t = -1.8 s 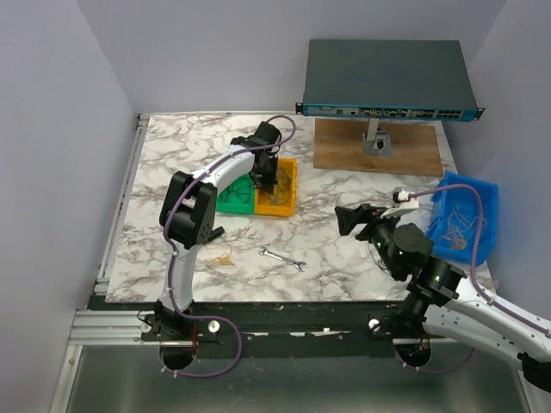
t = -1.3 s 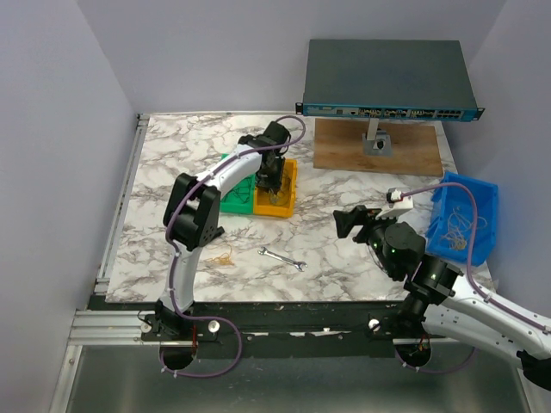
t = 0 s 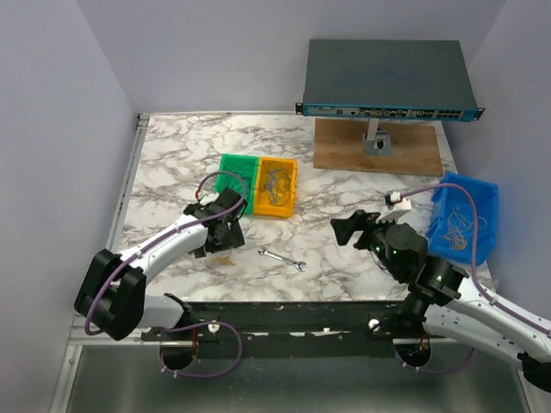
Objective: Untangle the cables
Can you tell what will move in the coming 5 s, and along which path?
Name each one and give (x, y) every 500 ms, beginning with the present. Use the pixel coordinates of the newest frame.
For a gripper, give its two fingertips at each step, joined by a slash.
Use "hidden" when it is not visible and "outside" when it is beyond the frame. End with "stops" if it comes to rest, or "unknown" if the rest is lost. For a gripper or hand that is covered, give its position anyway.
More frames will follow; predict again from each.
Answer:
thin yellow cable: (221, 257) (231, 255) (270, 244) (288, 274) (294, 286) hidden hidden hidden hidden hidden hidden
robot's left gripper: (208, 253)/(234, 246) (240, 252)/(240, 252) (278, 240)/(278, 240) (275, 227)/(300, 229) (233, 231)/(259, 230) (230, 238)/(256, 237) (233, 237)/(258, 238) (237, 236)/(261, 239) (241, 237)/(264, 242) (241, 230)/(264, 236) (235, 232)/(259, 241)
robot's right gripper: (333, 219)/(358, 217) (323, 228)/(348, 226) (301, 257)/(322, 247) (298, 258)/(321, 249) (280, 287)/(305, 273) (296, 291)/(306, 286) (324, 256)/(325, 256) (431, 200)/(432, 201) (458, 189)/(473, 213) (421, 195)/(442, 220) (397, 227)/(421, 250)

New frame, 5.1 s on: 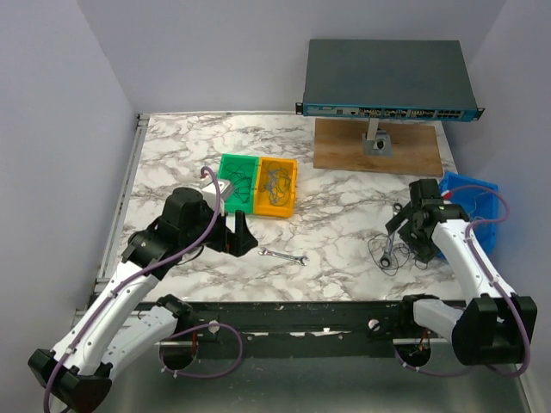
thin black cable: (396, 255) (396, 255) (394, 246) (368, 196) (284, 167) (249, 166) (247, 177) (248, 188) stops
green bin: (237, 184) (237, 184) (237, 184) (237, 184) (237, 184) (237, 184) (242, 185) (247, 186) stops
yellow bin: (275, 187) (275, 187) (275, 187) (275, 187) (275, 187) (275, 187) (280, 185) (286, 183) stops
robot's left gripper: (234, 233)/(258, 243) (232, 233)/(256, 244) (230, 232)/(254, 243) (227, 231)/(252, 240) (205, 225)/(234, 227) (172, 219)/(203, 212) (172, 220)/(202, 212) (178, 218)/(208, 212) (185, 218)/(214, 214) (188, 218)/(217, 215) (196, 222)/(223, 216)
robot's right gripper: (393, 235)/(416, 257) (390, 248)/(408, 267) (402, 246)/(403, 246) (381, 183)/(381, 183) (288, 163)/(288, 163) (252, 161)/(252, 161) (236, 174)/(236, 174) (241, 186)/(243, 186) (235, 167)/(257, 166) (268, 181)/(298, 177) (348, 192)/(375, 198)

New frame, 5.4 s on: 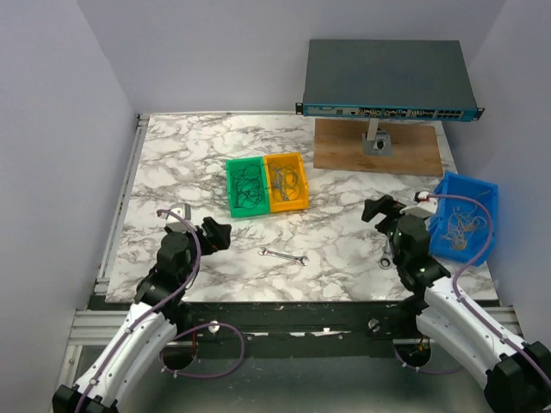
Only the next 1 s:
robot's left gripper: (203, 229)/(228, 225) (175, 206)/(207, 204) (172, 192)/(201, 192)
robot's right gripper: (368, 200)/(394, 210) (370, 193)/(399, 198) (375, 192)/(403, 198)

